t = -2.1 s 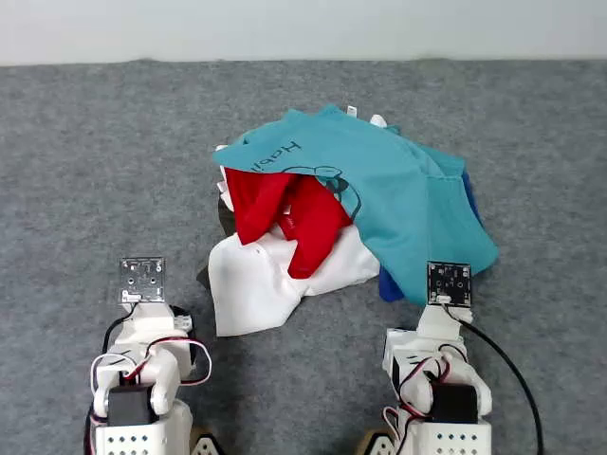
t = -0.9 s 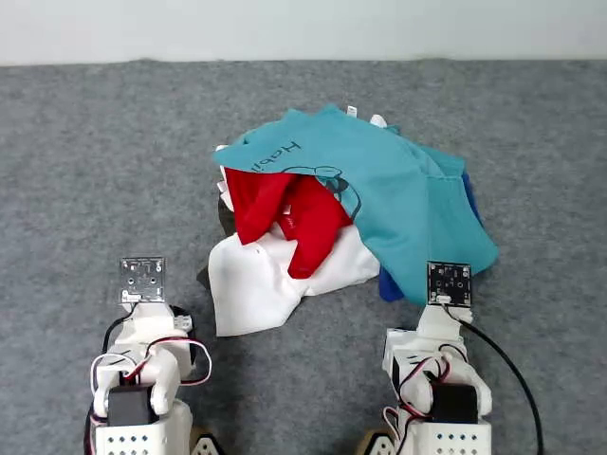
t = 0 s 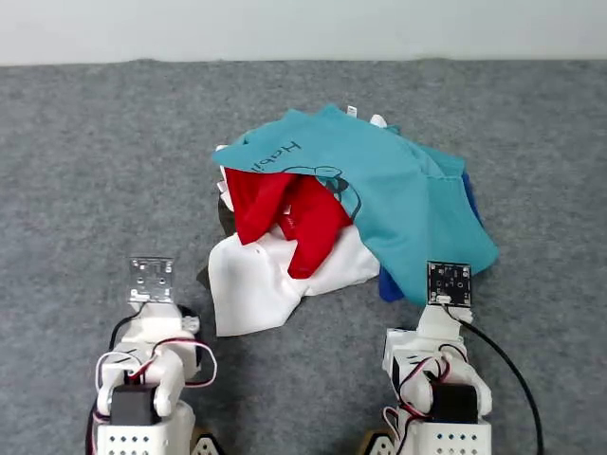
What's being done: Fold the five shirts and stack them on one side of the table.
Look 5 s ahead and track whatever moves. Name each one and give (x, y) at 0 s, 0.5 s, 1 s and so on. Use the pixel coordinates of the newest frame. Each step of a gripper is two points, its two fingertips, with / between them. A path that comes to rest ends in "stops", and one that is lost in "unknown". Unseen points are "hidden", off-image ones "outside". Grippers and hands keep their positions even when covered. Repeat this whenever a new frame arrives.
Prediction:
teal printed shirt: (377, 191) (377, 191) (377, 191) (377, 191) (377, 191) (377, 192) (373, 192) (277, 169) (127, 160) (61, 206) (52, 219)
red shirt: (287, 210) (287, 210) (287, 210) (287, 210) (288, 211) (290, 211) (281, 197) (181, 138) (59, 93) hidden hidden
white shirt: (281, 260) (281, 260) (281, 260) (281, 260) (281, 260) (281, 259) (273, 250) (177, 207) (51, 212) (18, 302) (15, 342)
royal blue shirt: (410, 231) (410, 231) (410, 231) (410, 231) (410, 231) (409, 231) (396, 229) (278, 210) (129, 215) (72, 259) (66, 266)
dark olive shirt: (261, 237) (261, 237) (261, 237) (261, 237) hidden hidden (261, 237) hidden (94, 245) (55, 311) (47, 329)
left gripper: (166, 320)/(156, 320) (181, 305)/(169, 301) (195, 289)/(182, 282) (225, 272)/(203, 257) (301, 252)/(256, 213) (320, 247)/(281, 210) (300, 214)/(289, 205) (191, 148)/(179, 144) (68, 112)/(55, 112) outside outside

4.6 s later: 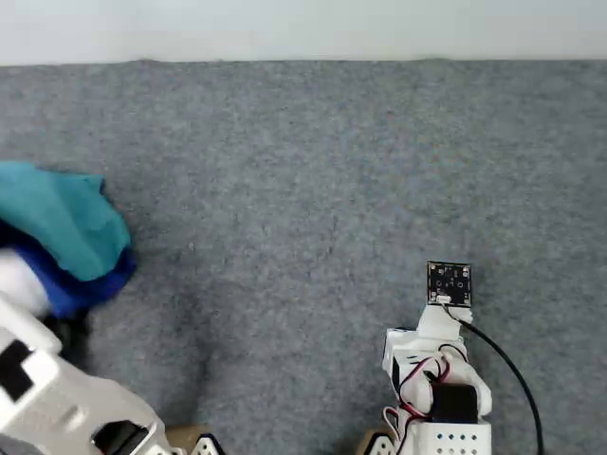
teal printed shirt: (47, 215) (53, 221) (58, 224) (53, 212) (55, 154) (174, 113) (232, 144) (212, 197) (195, 223) (184, 229) (183, 229)
white shirt: (11, 320) (16, 348) (19, 364) stops
left gripper: outside outside (57, 234)/(13, 211) (41, 218)/(20, 206) (30, 135)/(18, 131) (146, 74)/(133, 69) (190, 117)/(171, 106) (145, 206)/(115, 185) (122, 236)/(85, 208) (123, 232)/(81, 199) (158, 242)/(115, 206)

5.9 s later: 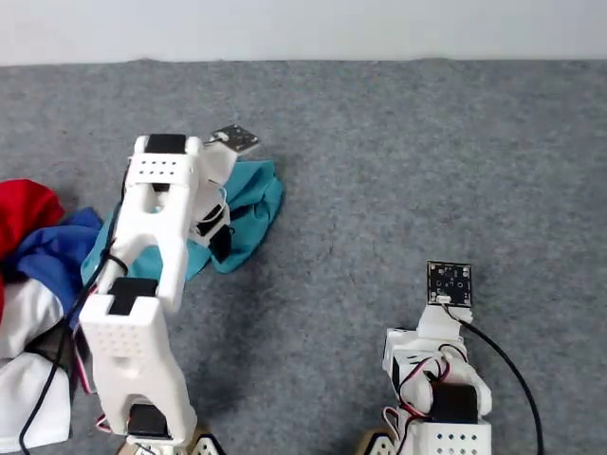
teal printed shirt: (182, 229) (183, 229) (184, 229) (185, 229) (187, 227) (189, 226) (191, 222) (177, 222) (142, 243) (116, 273) (119, 275)
left gripper: (222, 262)/(176, 220) (215, 258)/(173, 219) (207, 255)/(169, 218) (202, 246)/(170, 215) (200, 230)/(177, 209) (198, 213)/(185, 202) (160, 207)/(150, 200) (82, 211)/(71, 207) (21, 218)/(9, 216) outside outside
right gripper: (429, 332)/(439, 333) (429, 332)/(439, 333) (429, 332)/(439, 333) (429, 332)/(439, 333) (429, 332)/(439, 333) (429, 332)/(439, 333) (429, 332)/(439, 333) (428, 331)/(439, 332) (414, 312)/(425, 311) (377, 266)/(391, 262) (327, 238)/(342, 228)

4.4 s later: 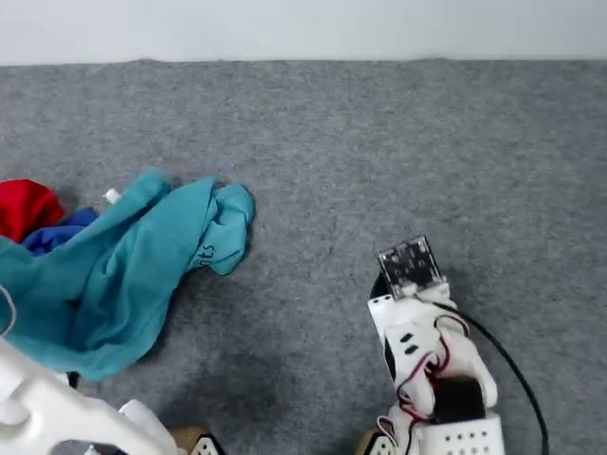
teal printed shirt: (116, 273) (116, 275) (131, 275) (131, 276) (131, 277) (177, 267) (220, 265) (239, 273) (244, 274) (249, 275) (250, 276)
left gripper: outside outside (40, 277)/(28, 277) (43, 280)/(31, 280) (46, 282)/(34, 282) (66, 272)/(54, 271) (103, 261)/(92, 258) (110, 260)/(99, 257) stops
right gripper: (385, 273)/(398, 269) (347, 239)/(360, 232) (245, 233)/(269, 210) (232, 237)/(249, 222) (220, 241)/(230, 233) (279, 228)/(288, 221) (334, 244)/(348, 233) (347, 254)/(370, 236) (323, 229)/(350, 210) (300, 209)/(328, 191) (284, 210)/(300, 200)

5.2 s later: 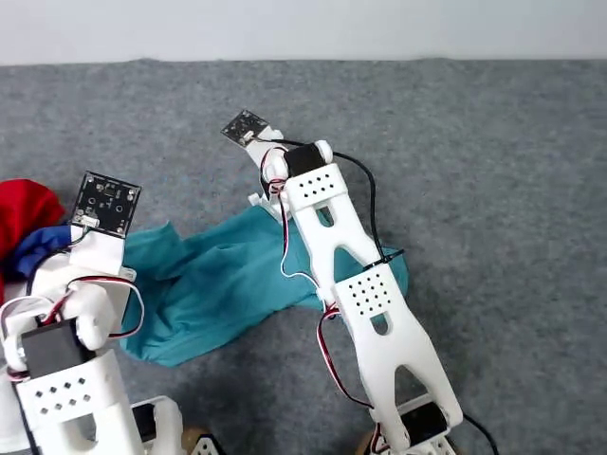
teal printed shirt: (250, 277) (252, 277) (246, 229) (241, 181) (250, 159) (270, 197) (274, 245) (280, 237) (284, 235) (283, 255) (281, 276)
left gripper: (110, 260)/(99, 257) (120, 265)/(108, 263) (79, 168)/(67, 167) (38, 70)/(26, 72) (13, 11)/(2, 15) outside (145, 35)/(133, 31) (198, 66)/(187, 60) (207, 91)/(196, 84) (205, 145)/(196, 137) (195, 211)/(187, 202)
right gripper: (277, 210)/(288, 203) (279, 209)/(288, 202) (334, 141)/(346, 134) (390, 73)/(404, 66) (471, 47)/(493, 44) (508, 112)/(533, 111) (441, 182)/(453, 174) (431, 161)/(442, 154) (433, 160)/(444, 154) (431, 197)/(441, 190) (429, 241)/(439, 234)

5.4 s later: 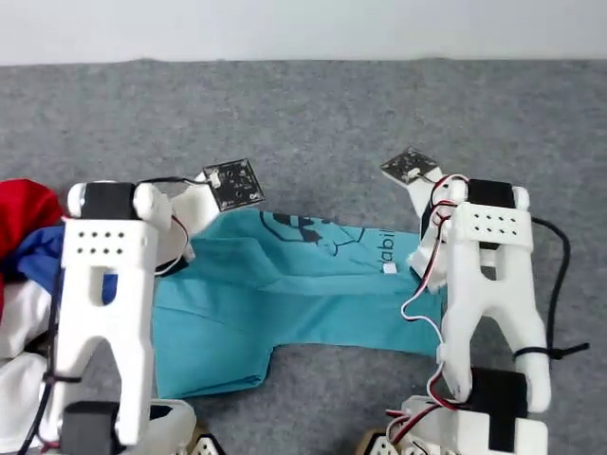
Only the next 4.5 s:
left gripper: (188, 264)/(180, 254) (176, 300)/(171, 288) (182, 324)/(159, 282) (177, 314)/(151, 276) (172, 304)/(142, 270) (161, 279)/(135, 257) (137, 255)/(118, 246) (116, 250)/(99, 245) stops
right gripper: (427, 277)/(436, 269) (431, 282)/(441, 275) (406, 281)/(417, 273) (411, 305)/(428, 295) (416, 329)/(438, 316) (408, 293)/(434, 284) (403, 250)/(433, 245) (418, 246)/(451, 245) (426, 250)/(453, 251) (425, 250)/(448, 252)

